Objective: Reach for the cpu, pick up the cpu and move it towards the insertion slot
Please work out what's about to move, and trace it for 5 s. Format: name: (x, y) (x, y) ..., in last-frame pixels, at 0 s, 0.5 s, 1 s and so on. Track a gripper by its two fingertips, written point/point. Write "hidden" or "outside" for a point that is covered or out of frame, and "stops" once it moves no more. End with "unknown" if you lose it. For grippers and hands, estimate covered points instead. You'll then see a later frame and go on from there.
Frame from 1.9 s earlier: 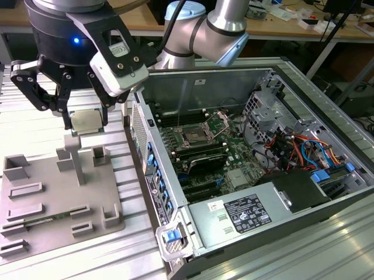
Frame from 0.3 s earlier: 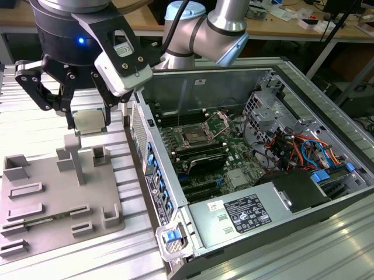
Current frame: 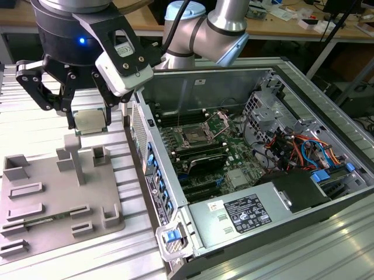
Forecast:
square silver CPU: (90, 121) (91, 121) (92, 121) (92, 121) (93, 121) (94, 121) (95, 121) (96, 121) stops
gripper: (106, 122)/(75, 126) (107, 122)/(76, 126) (107, 122)/(76, 126) (108, 122)/(77, 126) (109, 122)/(78, 126) (109, 122)/(79, 126) (110, 122)/(80, 126) (111, 122)/(81, 126) stops

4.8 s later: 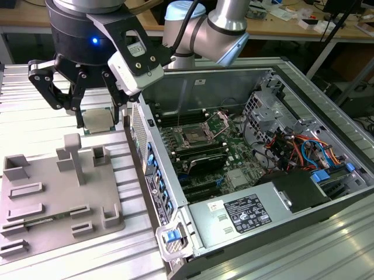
square silver CPU: (98, 120) (99, 120) (101, 120) (102, 120) (104, 120) (105, 120) (107, 120) (109, 119) (111, 119) (113, 119) (114, 119)
gripper: (113, 121)/(83, 125) (113, 121)/(83, 125) (115, 121)/(85, 125) (116, 121)/(87, 125) (118, 121)/(88, 125) (120, 121)/(90, 125) (121, 120)/(92, 124) (123, 120)/(94, 124) (125, 120)/(96, 124) (126, 120)/(97, 124) (128, 120)/(99, 123)

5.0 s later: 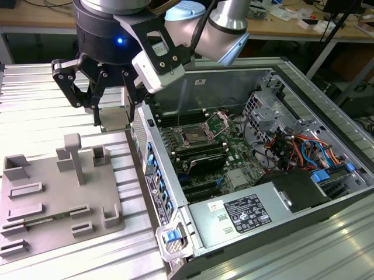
square silver CPU: (114, 119) (116, 119) (117, 118) (119, 118) (120, 118) (122, 118) (124, 118) (126, 117) (132, 117) (136, 116) (139, 116)
gripper: (128, 120)/(99, 123) (129, 119)/(101, 123) (131, 119)/(102, 123) (132, 119)/(104, 123) (134, 119)/(106, 123) (135, 119)/(107, 122) (137, 119)/(109, 122) (139, 118)/(112, 122) (144, 118)/(117, 121) (148, 117)/(121, 121) (151, 117)/(124, 120)

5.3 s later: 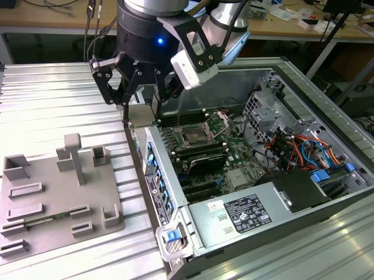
square silver CPU: (141, 116) (143, 115) (145, 115) (147, 115) (149, 115) (152, 115) (154, 114) (157, 114) (160, 114) (163, 113) (166, 113)
gripper: (152, 117)/(126, 120) (154, 116)/(128, 120) (155, 116)/(129, 120) (157, 116)/(131, 119) (159, 116)/(134, 119) (161, 116)/(135, 119) (164, 115)/(138, 119) (166, 115)/(141, 118) (172, 114)/(148, 117) (176, 114)/(152, 117) (178, 113)/(154, 117)

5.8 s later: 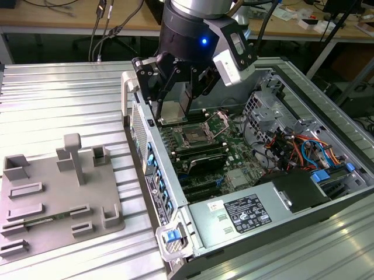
square silver CPU: (171, 113) (173, 112) (174, 112) (177, 112) (178, 112) (178, 112) (179, 112) (181, 112) (184, 111) (187, 111) (188, 111)
gripper: (181, 113)/(158, 116) (183, 113)/(159, 116) (184, 113)/(161, 116) (186, 112)/(163, 115) (187, 112)/(164, 115) (187, 112)/(164, 115) (188, 112)/(164, 115) (190, 112)/(167, 115) (193, 112)/(170, 115) (195, 111)/(173, 114) (197, 111)/(175, 114)

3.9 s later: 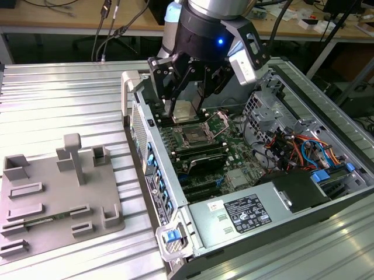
square silver CPU: (183, 111) (186, 111) (188, 111) (189, 111) (191, 110) (193, 109) (195, 108) (198, 106) (200, 105) (201, 105) (203, 105)
gripper: (192, 112)/(170, 115) (194, 111)/(172, 114) (197, 111)/(175, 114) (197, 111)/(175, 114) (198, 111)/(176, 114) (201, 110)/(179, 113) (203, 108)/(181, 111) (205, 107)/(184, 110) (207, 107)/(186, 109) (209, 106)/(188, 109) (210, 106)/(189, 109)

